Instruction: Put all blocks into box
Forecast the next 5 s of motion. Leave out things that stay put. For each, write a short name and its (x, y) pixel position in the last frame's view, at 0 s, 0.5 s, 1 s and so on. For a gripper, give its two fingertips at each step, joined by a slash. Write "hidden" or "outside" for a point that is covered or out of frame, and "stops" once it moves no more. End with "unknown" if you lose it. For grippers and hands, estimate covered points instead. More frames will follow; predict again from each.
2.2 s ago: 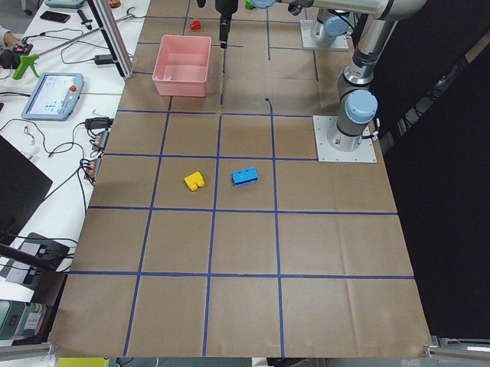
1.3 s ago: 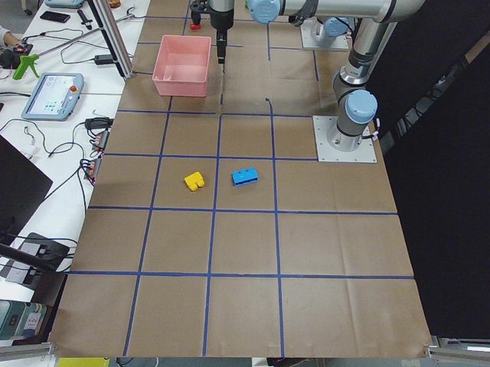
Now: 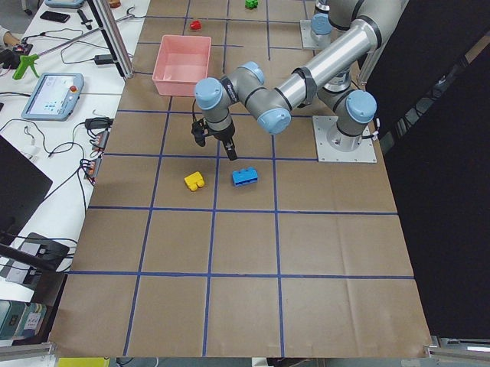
blue block: (245, 177) (245, 177) (245, 177) (245, 177) (239, 171) (230, 161) (214, 129) (197, 97) (180, 65) (185, 69) (189, 73)
robot's left gripper: (235, 158)/(229, 139) (243, 173)/(237, 157) (247, 180)/(240, 165) (250, 184)/(244, 170) (249, 183)/(244, 173) (236, 170)/(232, 158) (207, 125)/(208, 113) (179, 84)/(184, 75) (181, 71)/(184, 63) (183, 74)/(187, 63) (177, 77)/(182, 65)
robot's right gripper: outside outside outside outside outside outside (254, 4)/outside (254, 5)/(246, 0) (257, 8)/(249, 4) stops

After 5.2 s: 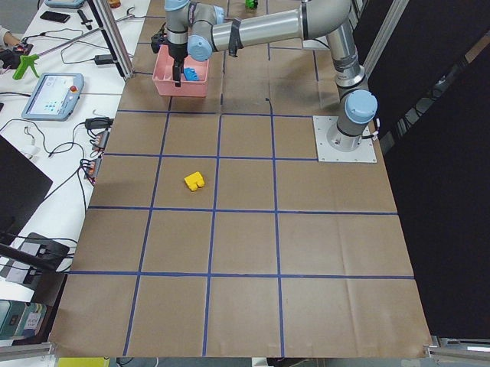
yellow block: (194, 181) (194, 181) (194, 181) (194, 181) (194, 181) (191, 166) (188, 145) (187, 111) (186, 78) (176, 76) (171, 80)
green block: (251, 3) hidden hidden hidden (191, 3) (187, 30) (185, 47) hidden hidden (186, 57) (186, 57)
robot's left gripper: (178, 86)/(181, 73) (192, 130)/(189, 115) (192, 168)/(185, 152) (196, 190)/(189, 174) (197, 190)/(191, 178) (195, 187)/(190, 176) (183, 145)/(180, 134) (173, 93)/(175, 83) (179, 74)/(183, 65) (182, 74)/(187, 62) (192, 66)/(197, 54)
robot's right gripper: (256, 7)/(251, 4) (255, 1)/outside outside outside (194, 13)/(191, 7) (186, 45)/(184, 39) (187, 54)/(187, 46) (184, 38)/(184, 29) (183, 18)/(183, 10) (188, 13)/(186, 5) (194, 23)/(190, 15)

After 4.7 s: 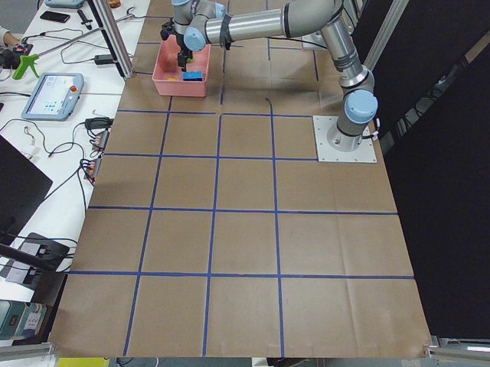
red block: hidden hidden (194, 24) (193, 20) (190, 19) (187, 32) (184, 45) (185, 55) (187, 63) (188, 68) (188, 68)
robot's left gripper: (184, 72)/(190, 60) (196, 61)/(201, 48) (210, 43)/(215, 29) (222, 46)/(225, 32) (225, 51)/(226, 36) stops
robot's right gripper: (190, 15)/(187, 7) (197, 27)/(192, 19) (200, 31)/(196, 26) (197, 26)/(195, 22) (191, 11)/(189, 7) (184, 20)/(184, 17) (186, 50)/(186, 46) (186, 57)/(188, 48) (186, 40)/(188, 30) (198, 11)/(200, 2) outside

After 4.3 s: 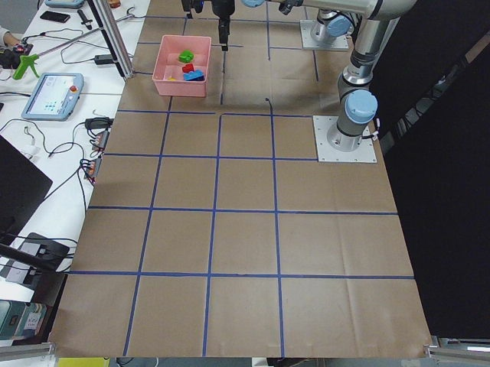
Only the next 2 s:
robot's right gripper: (192, 20)/(194, 11) outside outside stops

